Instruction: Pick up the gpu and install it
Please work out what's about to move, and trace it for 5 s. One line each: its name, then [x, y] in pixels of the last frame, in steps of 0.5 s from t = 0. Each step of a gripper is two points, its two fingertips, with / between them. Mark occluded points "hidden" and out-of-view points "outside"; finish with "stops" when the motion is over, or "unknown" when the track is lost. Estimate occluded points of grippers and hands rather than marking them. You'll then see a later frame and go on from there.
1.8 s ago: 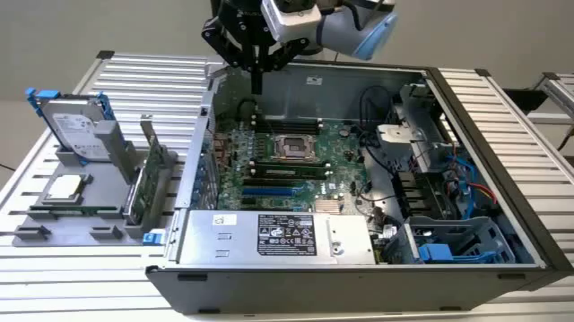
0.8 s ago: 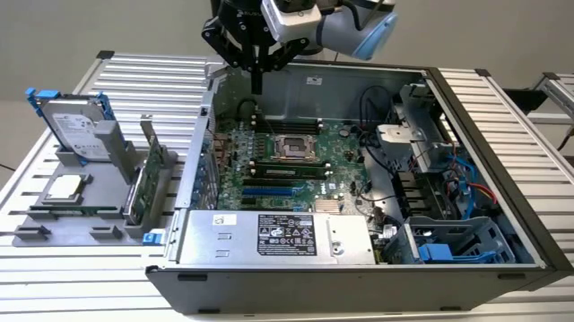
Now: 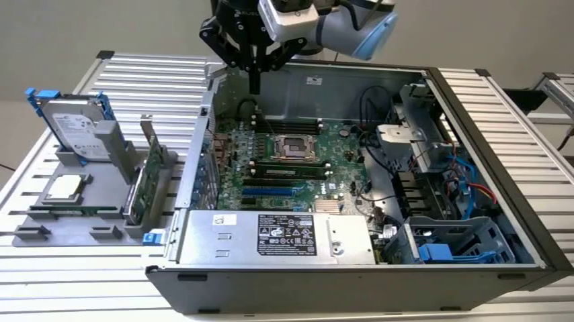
gripper: [256, 92]/[256, 92] [252, 91]/[252, 91] [248, 91]/[248, 91] [244, 91]/[244, 91] [240, 91]/[240, 91] [235, 91]/[235, 91] [231, 91]/[231, 91] [228, 91]/[228, 91] [224, 91]/[224, 91] [220, 91]/[220, 91] [216, 90]/[216, 90]

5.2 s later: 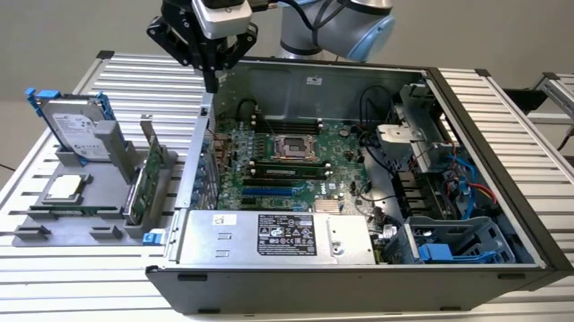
gripper: [214, 90]/[214, 90] [208, 90]/[208, 90] [204, 90]/[204, 90] [202, 90]/[202, 90] [199, 90]/[199, 90] [197, 90]/[197, 90] [194, 90]/[194, 90] [189, 90]/[189, 90] [184, 90]/[184, 90] [179, 89]/[179, 89] [176, 89]/[176, 89]

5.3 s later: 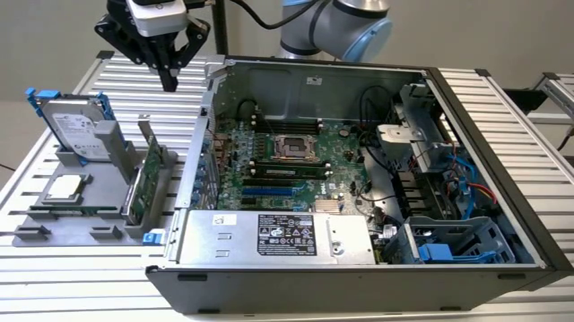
gripper: [174, 89]/[174, 89] [170, 89]/[170, 89] [163, 89]/[163, 89] [157, 89]/[157, 89] [151, 89]/[151, 89] [145, 89]/[145, 89] [140, 88]/[140, 88] [133, 88]/[133, 88] [127, 88]/[127, 88] [121, 88]/[121, 88] [116, 88]/[116, 88]

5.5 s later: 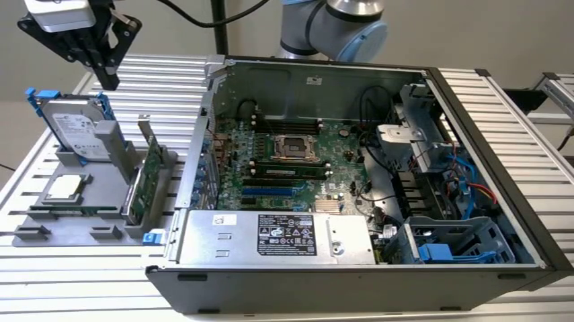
gripper: [114, 88]/[114, 88] [114, 88]/[114, 88] [113, 89]/[113, 89] [112, 91]/[112, 91] [111, 93]/[111, 93] [110, 95]/[110, 95] [108, 98]/[108, 98] [107, 101]/[107, 101] [105, 104]/[105, 104] [104, 107]/[104, 107] [103, 111]/[103, 111]

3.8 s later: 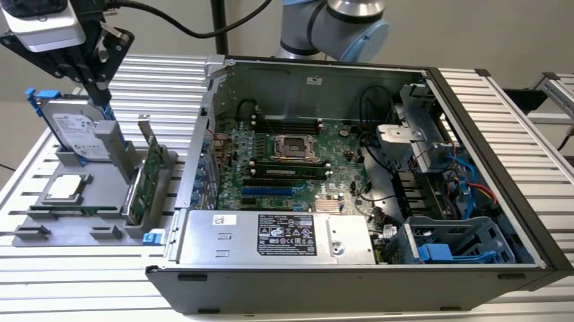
gripper: [106, 103]/[106, 103] [105, 106]/[105, 106] [103, 109]/[103, 109] [102, 113]/[102, 113] [99, 117]/[99, 117] [97, 121]/[97, 121] [96, 124]/[96, 124] stops

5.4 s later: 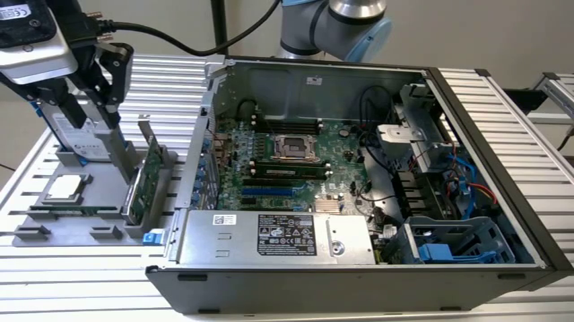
gripper: [104, 125]/[96, 125] [134, 118]/[58, 117] [134, 118]/[58, 117] [134, 120]/[59, 119] [136, 122]/[61, 122] [138, 124]/[65, 123] [140, 124]/[68, 123] [142, 125]/[71, 124] [143, 126]/[73, 125] [145, 127]/[76, 127] [146, 129]/[77, 128]

